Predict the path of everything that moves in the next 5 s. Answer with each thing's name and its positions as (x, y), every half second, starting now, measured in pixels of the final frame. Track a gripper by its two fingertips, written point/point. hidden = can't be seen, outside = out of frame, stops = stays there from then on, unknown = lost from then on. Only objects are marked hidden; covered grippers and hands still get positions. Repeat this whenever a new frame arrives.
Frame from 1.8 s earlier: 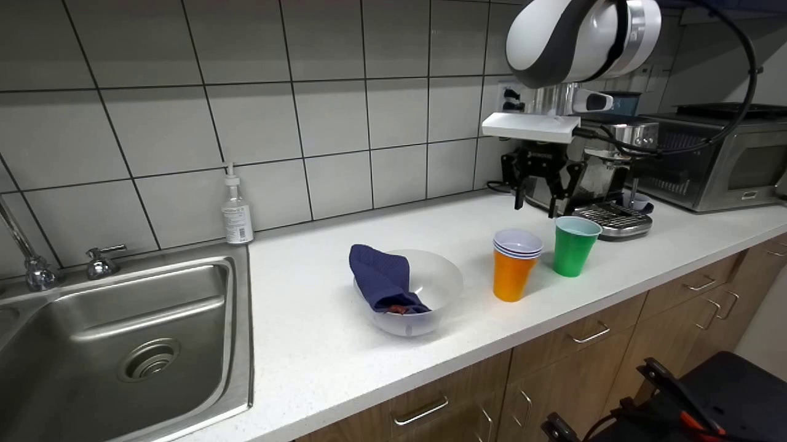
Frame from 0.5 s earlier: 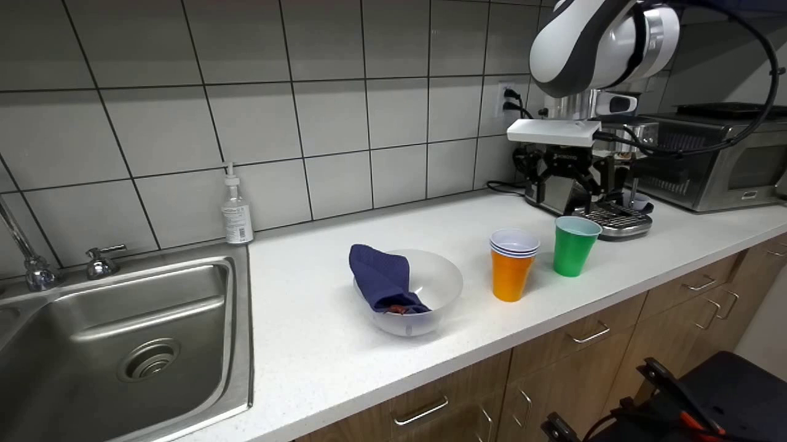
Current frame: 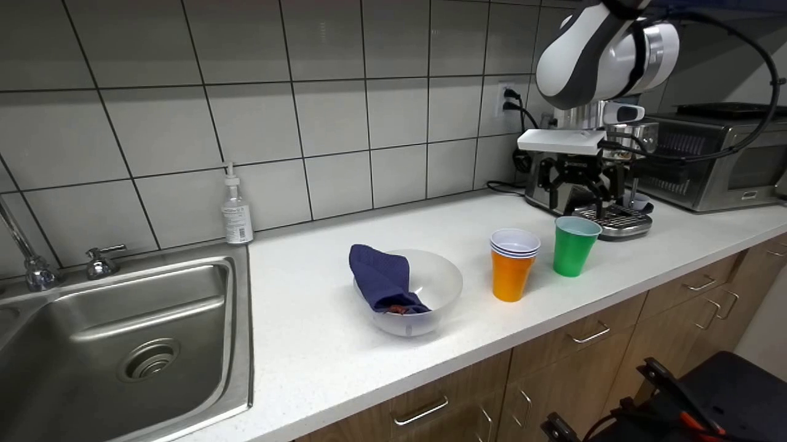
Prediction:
gripper: (601, 217)/(556, 209) (603, 219)/(560, 211) (604, 221)/(563, 214) (602, 224)/(562, 217) (599, 223)/(561, 215) (600, 222)/(562, 215) (597, 222)/(559, 215) (595, 222)/(557, 215) (594, 221)/(555, 214) (590, 223)/(552, 215) (587, 229)/(550, 221)

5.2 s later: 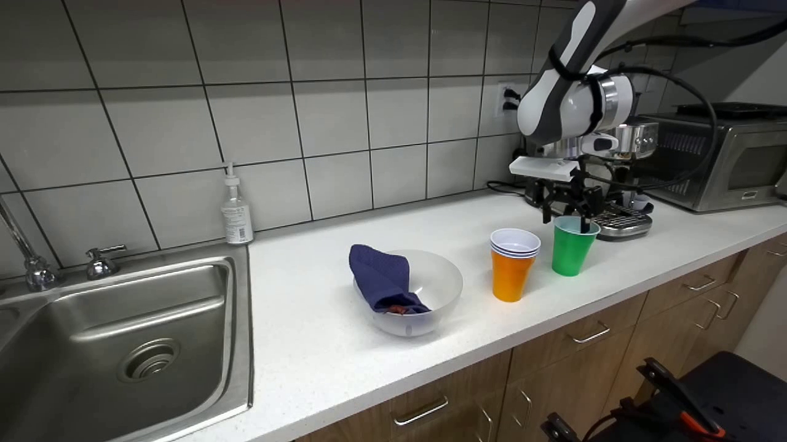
green plastic cup: (573, 244) (573, 244) (577, 245) (578, 240) (574, 220) (559, 204) (544, 195) (536, 185) (530, 178) (525, 176) (519, 177)
gripper: (586, 232)/(549, 224) (581, 236)/(553, 229) (569, 234)/(563, 233) (566, 230)/(565, 230) (562, 208)/(561, 208) (548, 192)/(547, 192) (532, 184)/(531, 184) (522, 174)/(522, 173) (518, 166)/(517, 166) (510, 165)/(509, 164) (503, 164)/(502, 164)

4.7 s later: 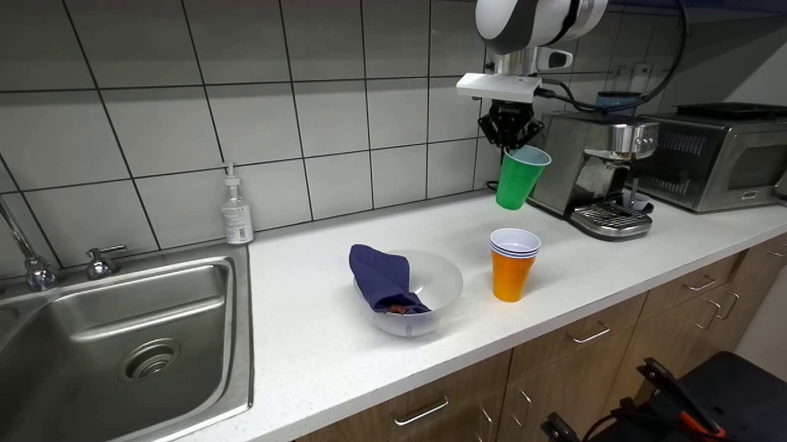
green plastic cup: (521, 176) (517, 178) (514, 181) (522, 185) (524, 196) (527, 203) (529, 208) (530, 213) (529, 216) (527, 219) (518, 241)
gripper: (507, 164)/(506, 164) (500, 166)/(499, 166) (498, 168)/(497, 168) (505, 172)/(504, 172) (507, 183)/(506, 183) (509, 189)/(508, 189) (512, 192)/(511, 192) (513, 196)/(512, 196) (513, 201)/(512, 201) (511, 202)/(510, 202) (511, 205)/(506, 204)

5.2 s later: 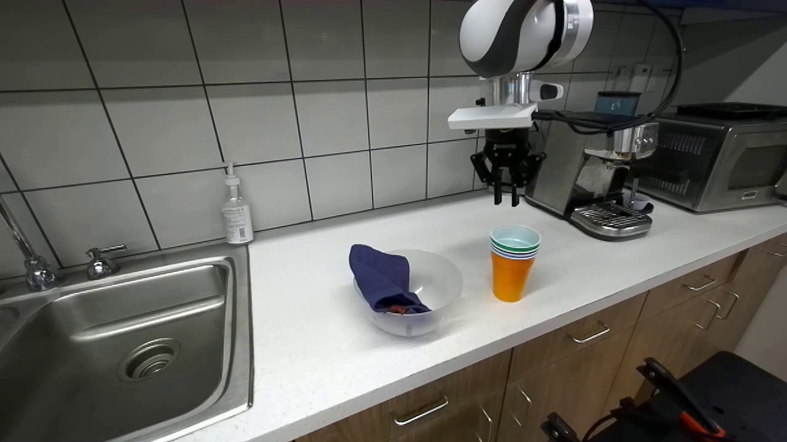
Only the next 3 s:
gripper: (515, 205)/(500, 204) (528, 201)/(488, 198) (529, 198)/(485, 195) (525, 190)/(480, 189) (515, 172)/(468, 171) (510, 163)/(462, 161) (510, 163)/(462, 161)

